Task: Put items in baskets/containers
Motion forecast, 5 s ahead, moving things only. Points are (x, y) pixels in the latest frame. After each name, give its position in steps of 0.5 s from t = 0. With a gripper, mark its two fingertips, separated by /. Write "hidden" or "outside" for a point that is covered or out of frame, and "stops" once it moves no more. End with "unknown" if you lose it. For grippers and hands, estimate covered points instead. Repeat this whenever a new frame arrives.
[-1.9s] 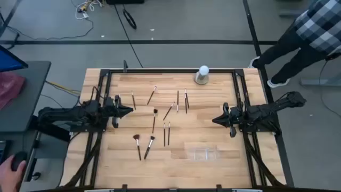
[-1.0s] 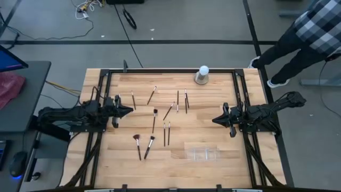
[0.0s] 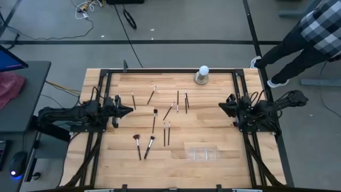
round-tipped black makeup brush: (155, 121) (155, 121) (155, 121) (155, 121) (155, 121) (155, 121) (155, 121) (154, 120) (152, 120) (151, 120) (163, 119)
robot's left gripper: (134, 109)/(134, 110) (133, 109)/(133, 109) (130, 102)/(130, 103) (151, 96)/(151, 96) (152, 101)/(155, 104) (152, 114)/(156, 118) (153, 115)/(157, 119) (150, 114)/(154, 117) (150, 114)/(151, 115) (153, 115)/(153, 115) (172, 116)/(173, 117)
robot's right gripper: (218, 105)/(218, 104) (204, 112)/(204, 111) (198, 113)/(198, 112) (198, 110)/(198, 109) (197, 110)/(198, 109) (197, 110)/(198, 109) (197, 110)/(198, 110) (197, 111)/(198, 110) (197, 111)/(198, 110) (197, 111)/(198, 110) (197, 119)/(197, 118)

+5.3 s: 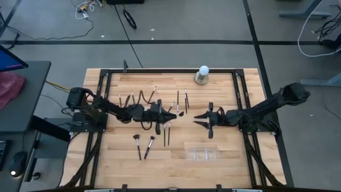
round-tipped black makeup brush: (172, 118) (173, 121) (174, 124) (175, 125) (177, 125) (187, 123) (224, 148) (220, 148) (217, 150) (217, 151) (218, 153)
robot's left gripper: (177, 117)/(177, 117) (180, 124)/(180, 125) (180, 125)/(180, 125) (180, 125)/(180, 126) (180, 125)/(180, 126) (181, 117)/(180, 123) (180, 118)/(180, 124) (180, 117)/(180, 123) (180, 117)/(180, 123) (180, 117)/(180, 123) (178, 113)/(179, 119)
robot's right gripper: (193, 122)/(193, 117) (187, 125)/(187, 117) (189, 123)/(188, 117) (186, 128)/(185, 124) (185, 126)/(185, 125) (197, 123)/(197, 122) (231, 145)/(231, 144) (225, 146)/(225, 146) (218, 151)/(217, 150) (220, 148)/(217, 143) (211, 132)/(210, 124)

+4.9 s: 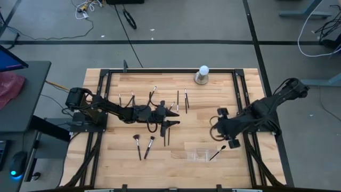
thin black makeup brush: (168, 111) (168, 111) (168, 111) (168, 111) (168, 110) (174, 115) (181, 119) (181, 120) (181, 119) (181, 119) (186, 117)
robot's left gripper: (180, 115)/(180, 121) (168, 110)/(171, 114) (168, 106)/(171, 109) (168, 105)/(171, 107) (169, 107)/(169, 108) (175, 105)/(175, 106) (185, 119)/(185, 119) (186, 119)/(186, 120) (186, 118)/(186, 119) (186, 117)/(186, 120) (189, 114)/(191, 122)
robot's right gripper: (215, 135)/(213, 128) (197, 125)/(198, 119) (197, 124)/(197, 118) (197, 124)/(197, 118) (197, 124)/(198, 118) (197, 128)/(197, 122) (196, 123)/(196, 117) (192, 122)/(192, 116) (187, 122)/(187, 116) (188, 119)/(188, 119) (190, 116)/(190, 116)

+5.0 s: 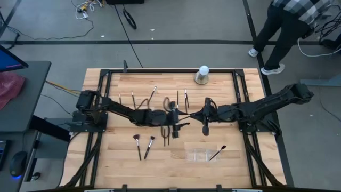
thin black makeup brush: (186, 117) (187, 118) (188, 122) (191, 139) (193, 150) stops
robot's left gripper: (189, 114)/(191, 122) (193, 116)/(194, 118) (196, 123)/(196, 123) (202, 141)/(202, 142) (199, 151)/(199, 151) (199, 146)/(199, 147) (196, 146)/(197, 149) (193, 145)/(193, 151) (156, 145)/(158, 148) (147, 147)/(152, 153) (148, 147)/(150, 148)
robot's right gripper: (190, 116)/(190, 116) (190, 116)/(190, 116) (200, 119)/(200, 114) (207, 126)/(206, 120) (209, 133)/(208, 127) (211, 138)/(209, 132) (211, 138)/(209, 132) (212, 138)/(210, 132) (211, 139)/(209, 132) (208, 140)/(207, 134) (208, 140)/(207, 134)

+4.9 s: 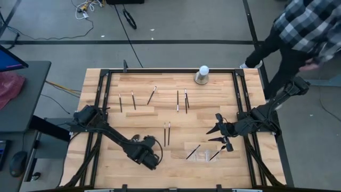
thick angled makeup brush: hidden (163, 139) (180, 132) (194, 127) (195, 127) hidden hidden hidden hidden hidden hidden
thin black makeup brush: (165, 135) (165, 135) (165, 135) (165, 135) (165, 135) hidden hidden (153, 133) stops
thin black makeup brush: (169, 134) (169, 134) (169, 134) (169, 134) (169, 134) hidden hidden (159, 132) (155, 131) stops
robot's left gripper: (147, 147)/(150, 149) (160, 140)/(161, 141) (183, 129)/(184, 131) (196, 126)/(196, 128) (195, 126)/(196, 128) (195, 127)/(197, 130) (188, 127)/(192, 136) (183, 133)/(185, 141) (157, 143)/(158, 150) (148, 142)/(147, 149) (149, 142)/(149, 146)
robot's right gripper: (208, 140)/(207, 134) (208, 141)/(206, 135) (205, 138)/(204, 132) (202, 130)/(202, 124) (198, 130)/(198, 124) (198, 128)/(198, 127) (206, 140)/(206, 140) (205, 143)/(205, 142) stops

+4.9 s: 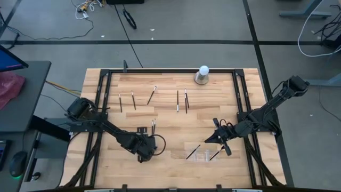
thick angled makeup brush: hidden (149, 144) (166, 139) (175, 136) (184, 133) (189, 131) (200, 131) (209, 140) (209, 146) (206, 148) (202, 151)
robot's left gripper: (148, 141)/(148, 147) (150, 145)/(151, 146) (168, 137)/(169, 138) (189, 130)/(190, 131) (193, 130)/(193, 131) (193, 130)/(193, 131) (192, 126)/(194, 133) stops
robot's right gripper: (205, 142)/(205, 142) (206, 142)/(206, 142) (206, 142)/(206, 141) (204, 136)/(203, 129) (196, 134)/(196, 126) (193, 131)/(193, 127) (199, 131)/(199, 130) (212, 148)/(211, 147) (204, 149)/(204, 148) (201, 151)/(201, 150) (202, 153)/(201, 148)

